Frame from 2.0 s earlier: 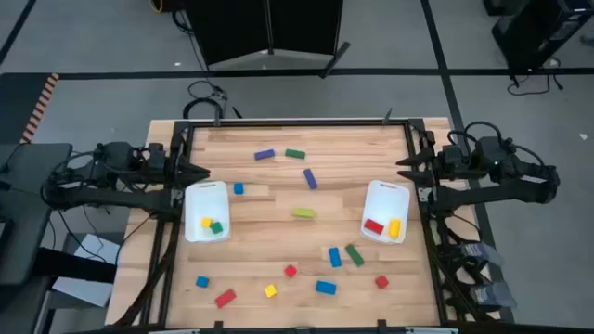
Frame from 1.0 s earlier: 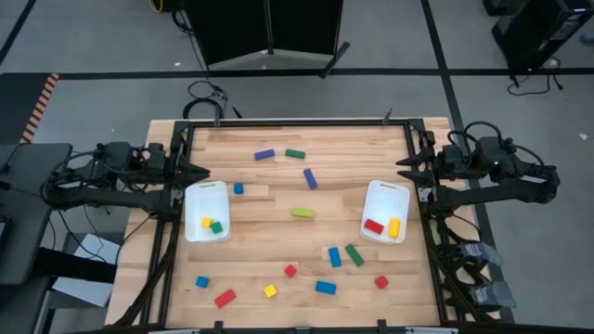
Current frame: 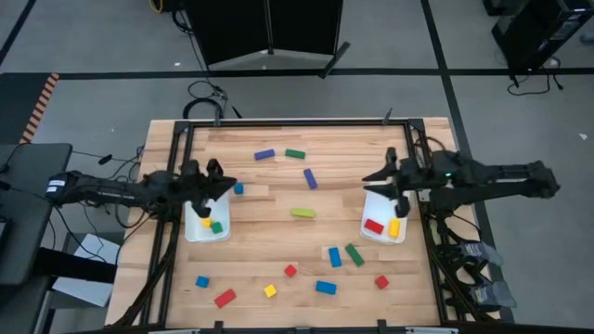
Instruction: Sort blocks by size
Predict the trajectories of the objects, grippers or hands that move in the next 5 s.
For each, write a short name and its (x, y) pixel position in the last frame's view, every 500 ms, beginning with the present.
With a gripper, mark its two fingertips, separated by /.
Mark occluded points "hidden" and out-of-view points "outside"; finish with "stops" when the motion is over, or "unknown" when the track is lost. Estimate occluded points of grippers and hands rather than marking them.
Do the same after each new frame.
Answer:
small blue cube: (239, 188) hidden (239, 188) (239, 188) hidden hidden hidden hidden hidden (213, 209) (213, 209)
long purple block: (310, 179) (310, 179) (310, 179) (310, 179) (310, 179) (310, 179) (310, 179) hidden hidden hidden (328, 184)
robot's left gripper: (236, 177)/(235, 180) (258, 179)/(259, 182) (251, 176)/(252, 189) (240, 172)/(242, 191) (238, 178)/(239, 194) (241, 182)/(241, 192) (240, 181)/(241, 189) (205, 197)/(211, 210) (226, 184)/(234, 202) (245, 160)/(254, 171) (254, 144)/(262, 156)
robot's right gripper: (361, 188)/(360, 180) (349, 194)/(348, 187) (350, 197)/(349, 190) (351, 201)/(349, 194) (351, 200)/(349, 194) (351, 200)/(349, 194) (337, 189)/(337, 182) (309, 179)/(314, 171) (305, 181)/(315, 171) (307, 183)/(313, 177) (325, 184)/(327, 180)

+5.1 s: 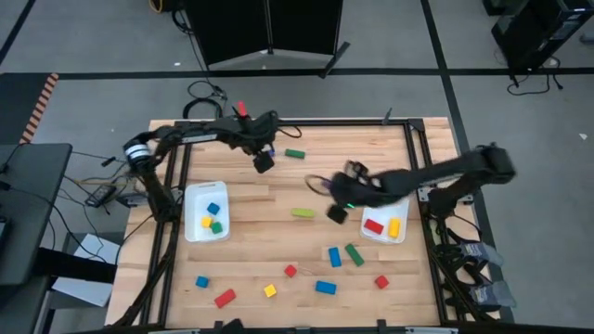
long purple block: (328, 184) (370, 209) hidden hidden hidden hidden (378, 213) (378, 213) (378, 214) (378, 214) hidden
long purple block: (265, 154) (265, 154) (268, 154) (283, 158) (321, 173) (359, 189) (389, 201) (389, 201) (389, 200) (389, 200) hidden
long dark green block: (295, 154) (295, 154) (295, 154) (297, 154) (301, 152) (306, 151) stops
long lime green block: (303, 212) (303, 212) (303, 212) (303, 212) (303, 212) (303, 212) (303, 212) (303, 212) (303, 212) (303, 212) (334, 207)
robot's left gripper: (257, 144)/(264, 157) (259, 145)/(265, 158) (260, 155)/(264, 165) (290, 165)/(291, 170) (350, 204)/(350, 210) (376, 212)/(376, 221) (367, 203)/(367, 212) (295, 191)/(296, 194) (260, 200)/(261, 207) (256, 212)/(256, 219) (270, 211)/(271, 218)
robot's right gripper: (333, 192)/(335, 188) (374, 219)/(379, 212) (364, 225)/(376, 206) (366, 229)/(372, 212) (373, 236)/(376, 219) (372, 239)/(374, 221) (370, 240)/(372, 223) (333, 235)/(336, 220) (309, 221)/(310, 208) (308, 217)/(309, 210) (331, 210)/(332, 203)

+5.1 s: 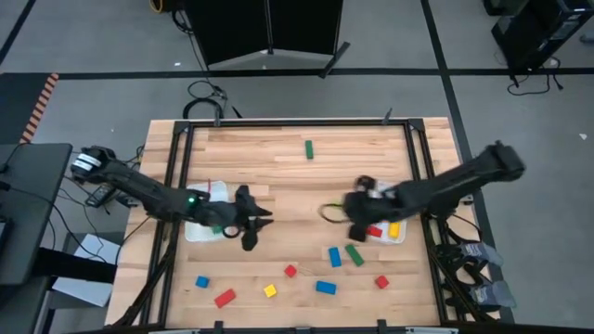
long lime green block: (342, 206) (359, 215) (376, 224) stops
long red block: (225, 298) hidden hidden hidden hidden hidden (350, 226) (381, 211) (376, 223) stops
robot's left gripper: (273, 215)/(274, 222) (253, 242)/(253, 250) (235, 284)/(236, 294) (226, 291)/(231, 306) (226, 292)/(233, 307) (255, 281)/(258, 289) (358, 214)/(361, 222) (387, 207)/(389, 215) (366, 214)/(367, 226) (293, 262)/(293, 275) (295, 260)/(290, 281)
robot's right gripper: (346, 212)/(347, 205) (391, 220)/(395, 213) (378, 228)/(387, 209) (372, 231)/(378, 213) (371, 233)/(376, 214) (372, 235)/(374, 217) (384, 241)/(384, 218) (389, 242)/(388, 219) (388, 244)/(388, 221) (377, 244)/(378, 222) (373, 249)/(373, 226)

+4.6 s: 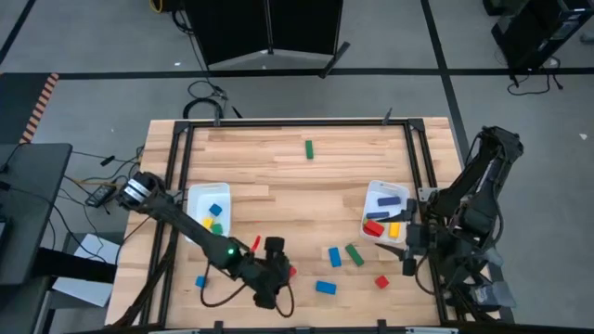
small red cube: (291, 271) hidden hidden hidden (214, 218) hidden hidden (221, 234) stops
small red cube: (381, 282) (381, 282) (381, 282) (381, 282) (381, 282) (381, 282) hidden (331, 265) (272, 233) (223, 216) (220, 214)
robot's left gripper: (293, 264)/(291, 281) (296, 260)/(290, 280) (295, 266)/(293, 274) (244, 224)/(247, 233) (210, 214)/(219, 227) (242, 227)/(249, 247) (253, 240)/(254, 258) (237, 263)/(236, 278) (201, 289)/(201, 298) (186, 297)/(186, 305) (190, 281)/(190, 292)
robot's right gripper: (375, 244)/(377, 222) (373, 249)/(373, 226) (372, 247)/(372, 224) (367, 244)/(368, 222) (354, 253)/(353, 232) (390, 295)/(381, 277) (384, 289)/(378, 274) (353, 277)/(349, 268) (267, 234)/(266, 224) (216, 222)/(216, 212) (209, 226)/(207, 202)

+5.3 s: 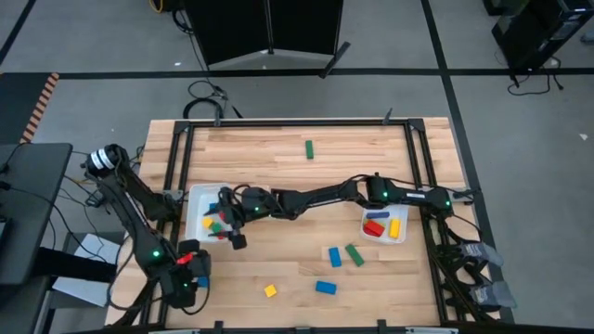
small blue cube: (202, 282) (202, 282) hidden hidden hidden hidden hidden (222, 225) stops
long blue block: (326, 288) (326, 288) (326, 288) (326, 288) (326, 288) hidden hidden (360, 228) (387, 204) (386, 206) (394, 211)
robot's left gripper: (201, 273)/(200, 287) (204, 271)/(202, 292) (216, 265)/(217, 273) (210, 207)/(216, 213) (234, 209)/(244, 230) (244, 210)/(251, 226) (263, 236)/(265, 252) (273, 272)/(270, 292) (269, 279)/(270, 305) (271, 276)/(275, 300) (264, 274)/(265, 282)
robot's right gripper: (208, 233)/(204, 213) (208, 239)/(203, 219) (246, 232)/(240, 216) (314, 237)/(312, 226) (334, 275)/(326, 254) (324, 298)/(321, 276) (324, 285)/(324, 276) (363, 226)/(366, 217) (386, 205)/(392, 198) (372, 214)/(383, 198) (338, 251)/(344, 237)

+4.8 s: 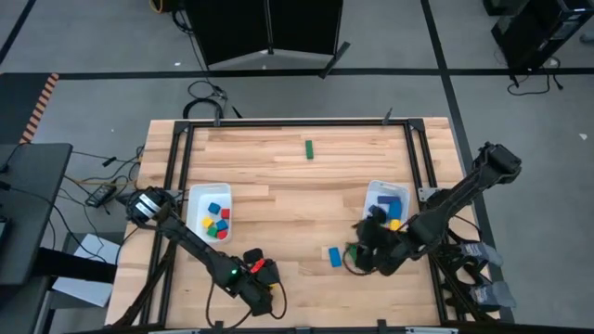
small yellow cube: (272, 285) hidden (209, 208) (211, 211) (213, 215) stops
long blue block: (334, 257) (334, 257) hidden hidden hidden (381, 213) stops
robot's left gripper: (269, 279)/(271, 289) (238, 230)/(242, 238) (203, 204)/(214, 214) (212, 199)/(226, 213) (247, 196)/(256, 210) (279, 174)/(288, 184) (296, 153)/(307, 162) (304, 141)/(318, 149) (298, 143)/(311, 149) stops
robot's right gripper: (347, 242)/(352, 226) (331, 260)/(337, 246) (329, 261)/(339, 248) (332, 261)/(341, 250) (336, 257)/(337, 253) (369, 222)/(372, 218) (368, 230)/(383, 213) (348, 255)/(357, 237) (344, 263)/(352, 245) (343, 261)/(350, 243) (342, 257)/(348, 239)

